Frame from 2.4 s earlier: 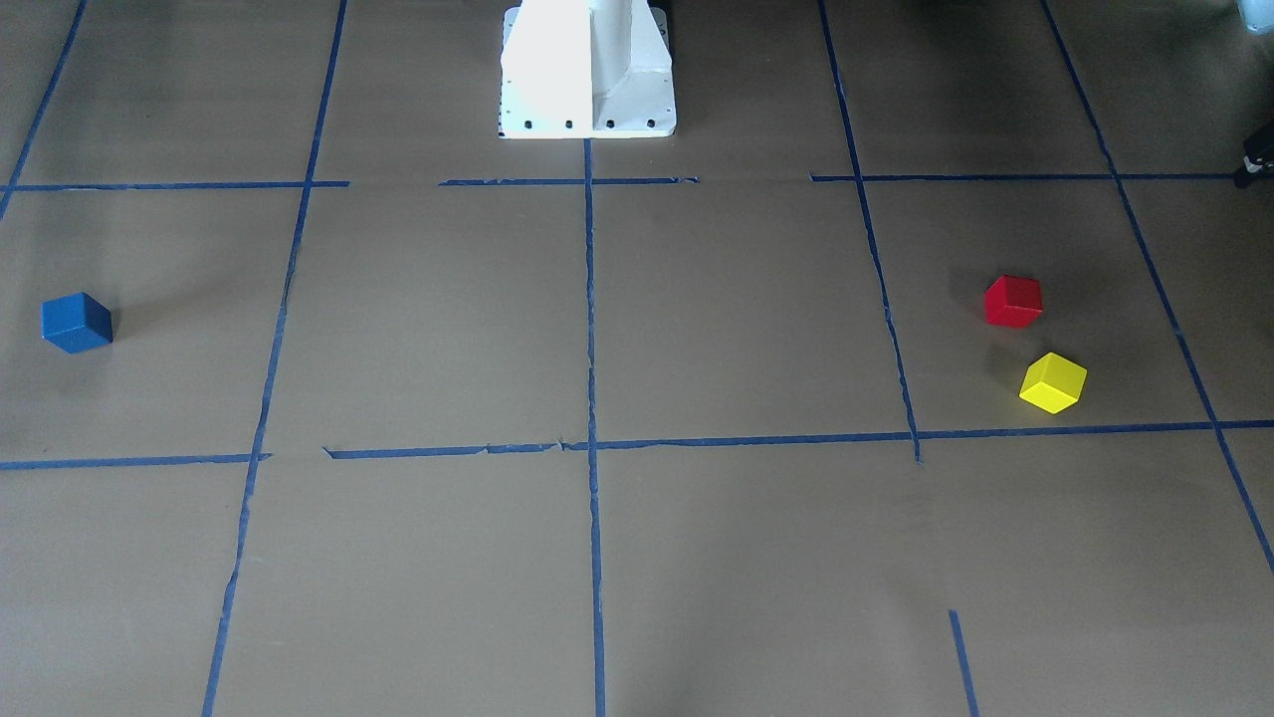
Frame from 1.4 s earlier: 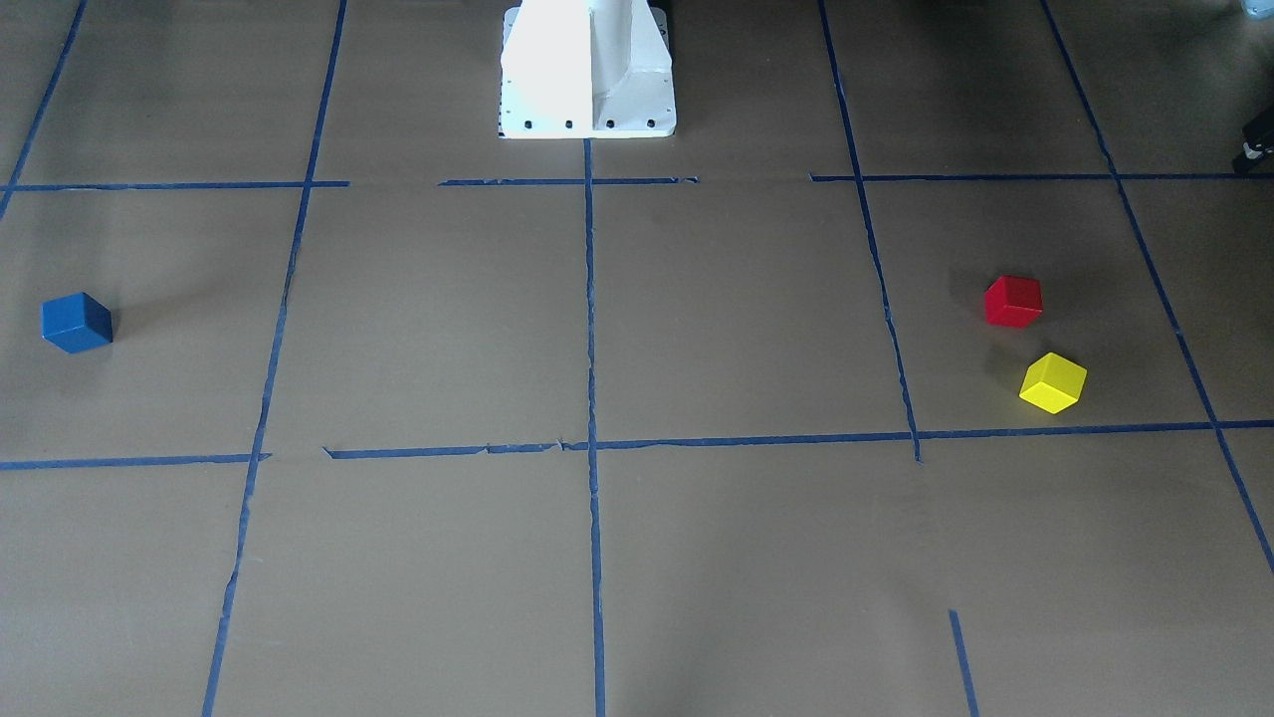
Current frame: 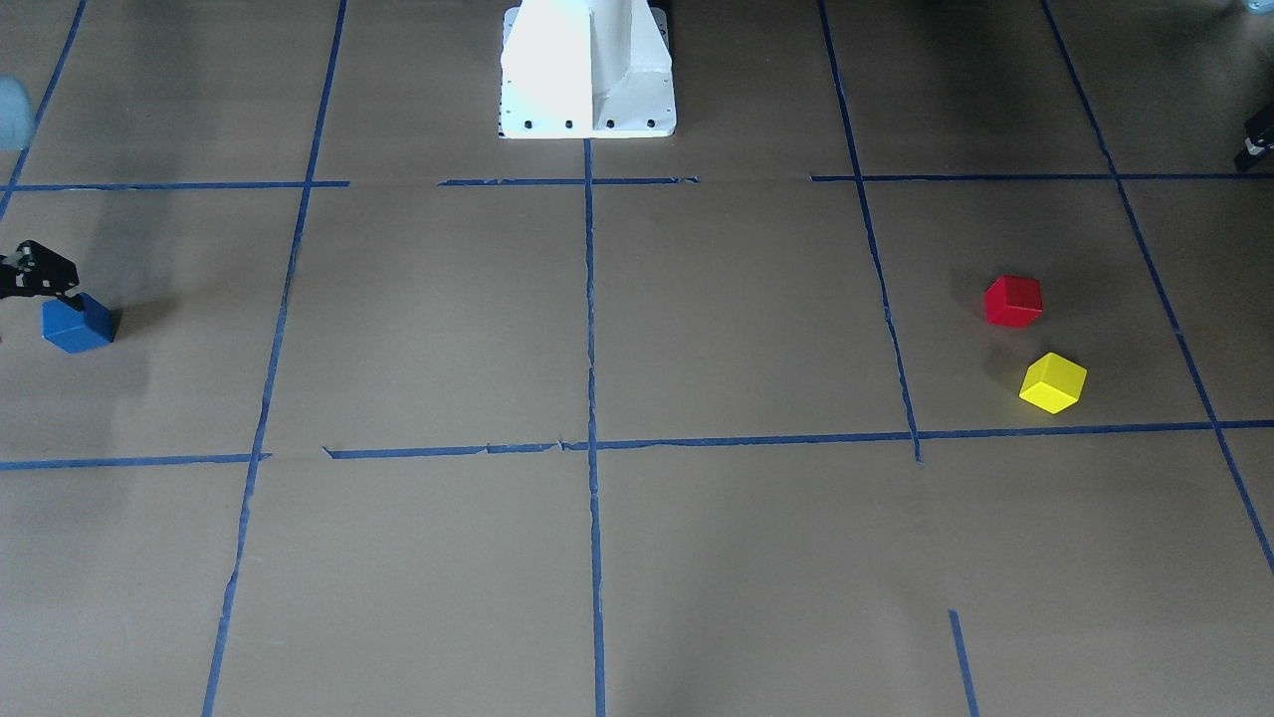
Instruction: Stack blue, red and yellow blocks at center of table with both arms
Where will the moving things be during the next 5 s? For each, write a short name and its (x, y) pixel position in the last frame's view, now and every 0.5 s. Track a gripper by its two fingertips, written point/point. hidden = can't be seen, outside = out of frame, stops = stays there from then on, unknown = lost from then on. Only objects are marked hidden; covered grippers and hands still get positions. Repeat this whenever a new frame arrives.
blue block: (78, 323) (97, 324) (117, 326) (185, 325) (383, 317) (542, 311) (561, 311) (580, 311) (590, 311) stops
robot's left gripper: outside/(1238, 166) outside/(1238, 164) outside/(1238, 163) outside/(1237, 162) outside/(1236, 161) outside/(1229, 158) outside/(1227, 157) outside/(1227, 157) outside/(1227, 156) outside/(1223, 157) (1187, 197)/(1120, 181)
robot's right gripper: (99, 311)/(24, 339) (112, 312)/(40, 336) (103, 313)/(61, 327) (215, 318)/(172, 332) (453, 305)/(411, 312) (574, 309)/(532, 311) (602, 312)/(562, 314) (611, 311)/(571, 313) (616, 309)/(571, 311) (630, 300)/(561, 307) (544, 287)/(469, 297)

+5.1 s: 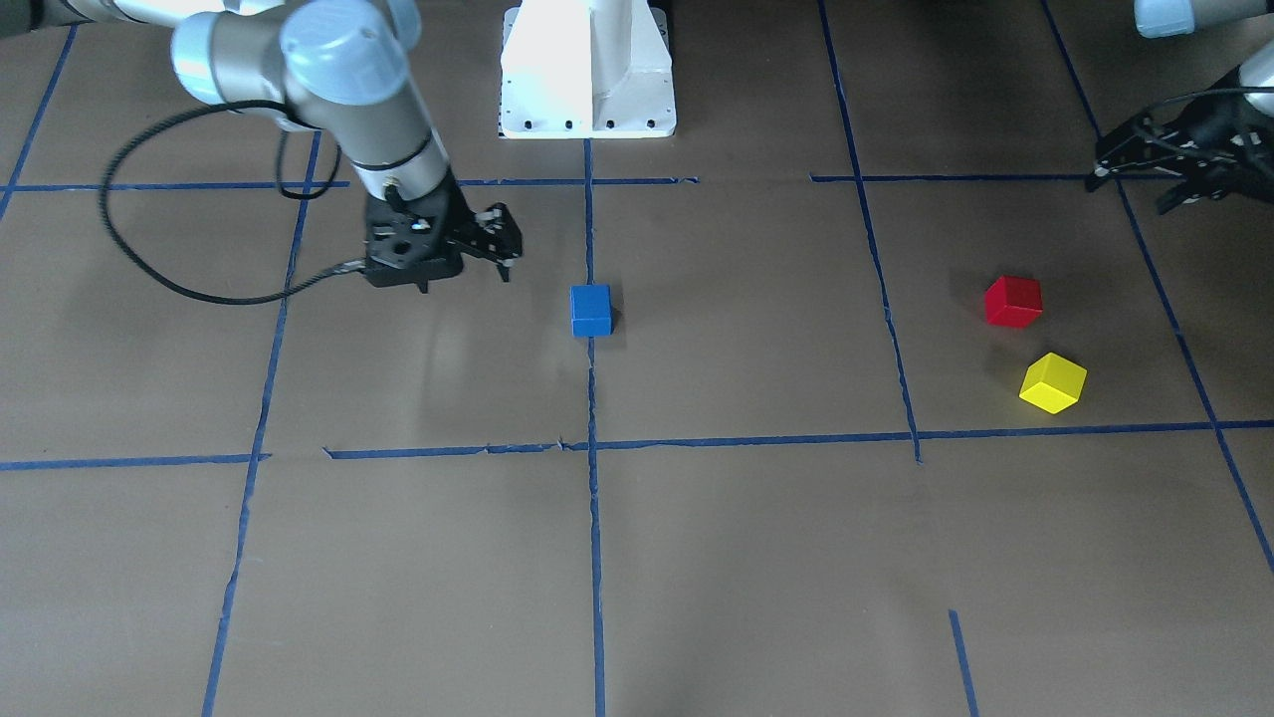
red block: (1013, 301) (1013, 301) (1013, 301) (1013, 301) (958, 301) (899, 302) (840, 303) (723, 285) (614, 268) (604, 277) (595, 285)
robot's left gripper: (1156, 209)/(1090, 189) (1103, 269)/(1038, 249) (1048, 291)/(984, 281) (1051, 300)/(987, 292) (1039, 301)/(984, 295) (1004, 308)/(966, 302) (874, 309)/(835, 305) (692, 264)/(650, 261) (629, 268)/(586, 267) (621, 282)/(579, 283) (612, 285)/(570, 286)
robot's right gripper: (510, 279)/(435, 289) (437, 255)/(362, 266) (433, 249)/(358, 261) (434, 249)/(359, 261) (434, 248)/(359, 260) (432, 244)/(357, 257) (352, 250)/(274, 262) (213, 254)/(130, 272) (195, 253)/(111, 272) stops

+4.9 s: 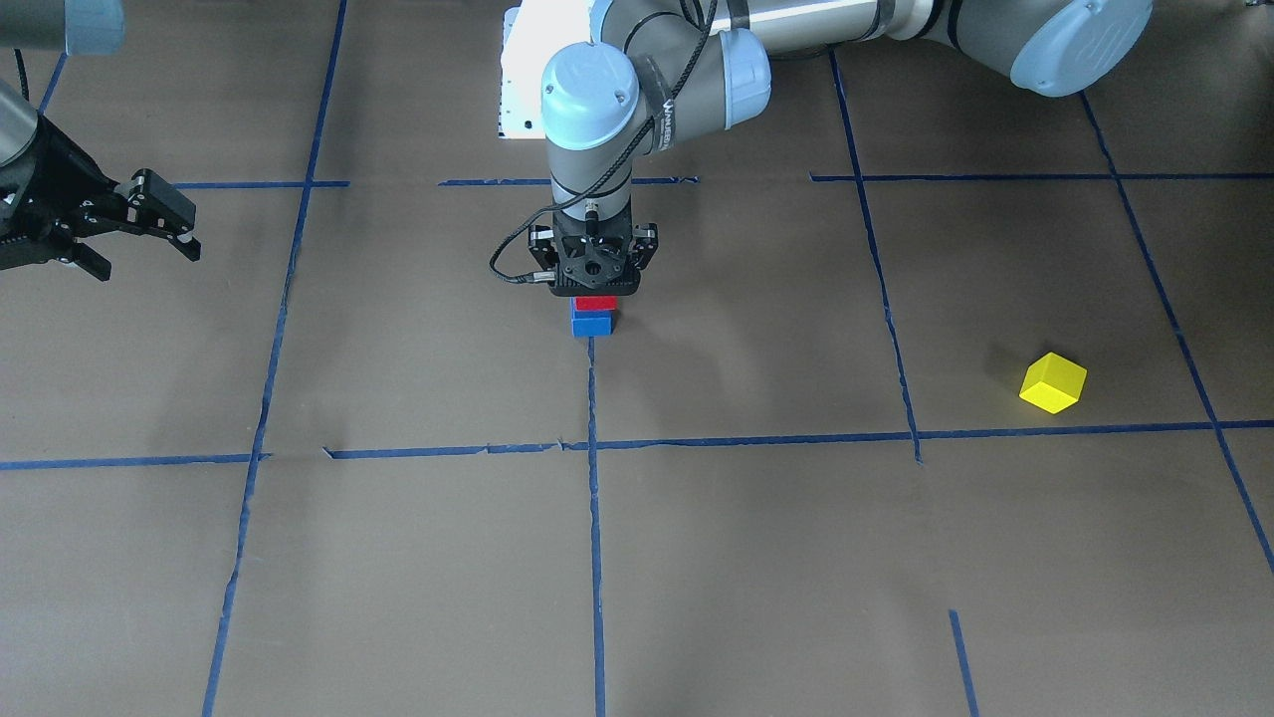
robot's left gripper: (613, 284)/(571, 285) (609, 286)/(567, 287) (608, 286)/(566, 287) (606, 291)/(565, 291) (613, 290)/(556, 291) (617, 284)/(546, 283) (694, 279)/(616, 274) (909, 312)/(828, 292) (1087, 359)/(1010, 324) (1128, 394)/(1056, 363) (1122, 398)/(1052, 371)

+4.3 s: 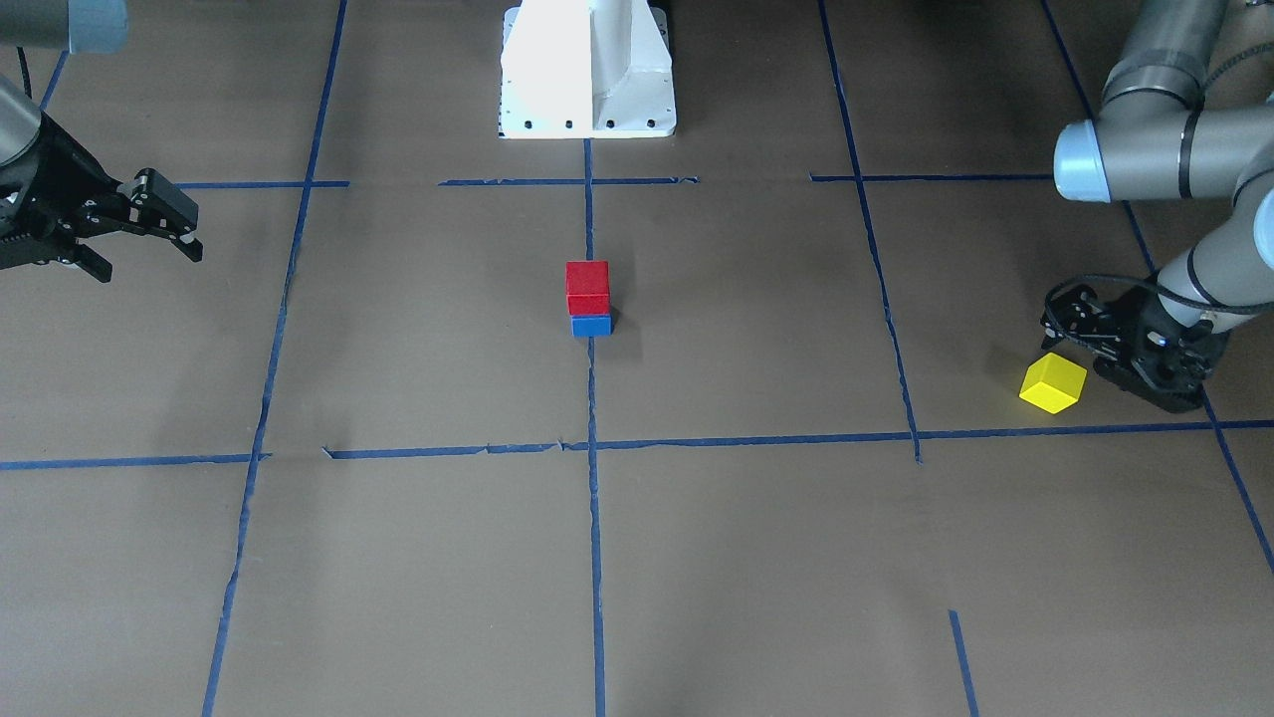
yellow block: (1053, 382) (1053, 382) (1053, 382) (1053, 382) (1040, 383) (1027, 384) (840, 329) (730, 300) (636, 276) (587, 264) (586, 265)
robot's left gripper: (1119, 380)/(1046, 344) (1128, 397)/(1058, 370) (1109, 398)/(1040, 370) (1087, 393)/(1021, 365) (1062, 390)/(1009, 366) (992, 383)/(951, 369) (791, 309)/(747, 302) (651, 245)/(605, 245) (608, 257)/(563, 260) (609, 270)/(565, 273) (605, 273)/(561, 276)

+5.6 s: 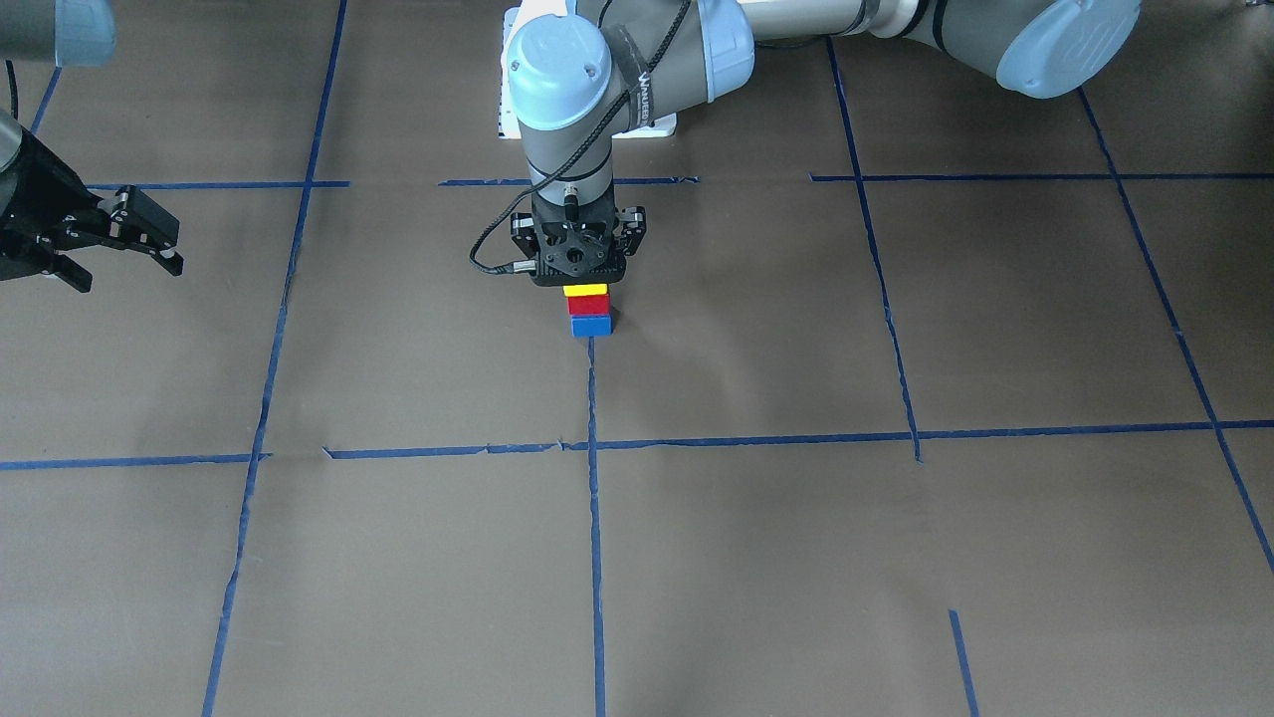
robot's left gripper: (604, 271)/(561, 273) (605, 269)/(559, 272) (619, 263)/(545, 267) (677, 232)/(597, 228) (903, 211)/(823, 199) (1160, 194)/(1076, 176) outside/(1227, 166) outside/(1236, 151) outside/(1257, 153) outside outside
robot's right gripper: (178, 269)/(94, 285) (178, 269)/(94, 285) (178, 270)/(94, 286) (147, 275)/(61, 290) outside outside outside outside outside stops

